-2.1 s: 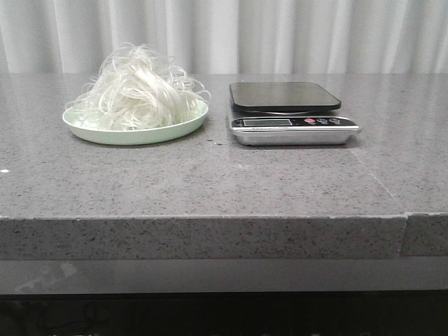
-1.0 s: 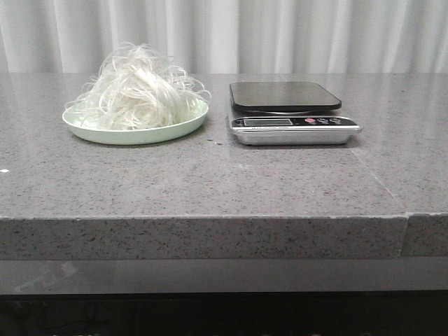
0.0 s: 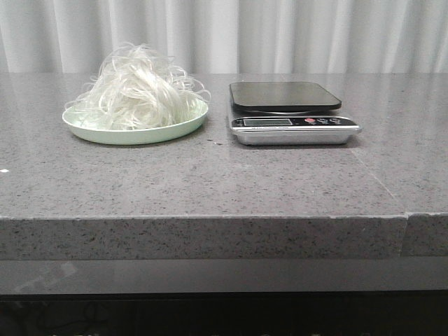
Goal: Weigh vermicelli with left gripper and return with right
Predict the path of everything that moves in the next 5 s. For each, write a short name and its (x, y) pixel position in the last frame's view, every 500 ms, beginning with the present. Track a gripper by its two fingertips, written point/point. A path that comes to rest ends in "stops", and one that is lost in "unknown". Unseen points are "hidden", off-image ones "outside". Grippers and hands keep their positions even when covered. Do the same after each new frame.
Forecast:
white vermicelli bundle: (139, 93) (139, 93) (139, 93) (139, 93) (139, 93) (138, 97) (138, 101) (144, 70) (212, 52) (286, 67) (292, 63)
left gripper: outside outside outside outside (115, 48)/(171, 60) (124, 69)/(170, 83) (134, 83)/(159, 90) (138, 37)/(155, 42) (202, 19)/(219, 23) (274, 35)/(291, 39) outside

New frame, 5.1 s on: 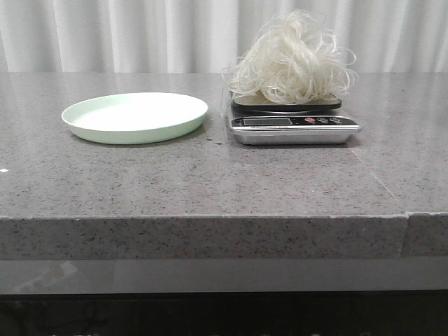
white vermicelli bundle: (293, 62) (293, 62) (293, 62) (293, 62) (293, 62) (293, 62) (293, 64) (293, 71) (256, 55) (153, 15) (136, 83)
right gripper: outside outside outside outside outside (334, 13)/(385, 10) (270, 34)/(312, 30) (276, 61)/(307, 51) (273, 56)/(302, 45) outside (120, 51)/(148, 41)

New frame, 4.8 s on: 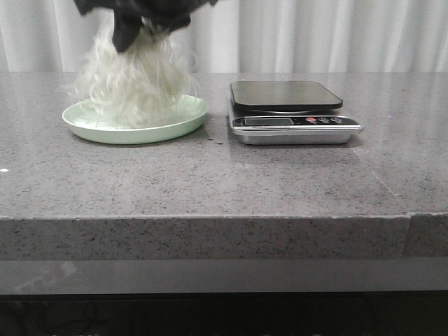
white vermicelli bundle: (134, 81) (138, 87) stops

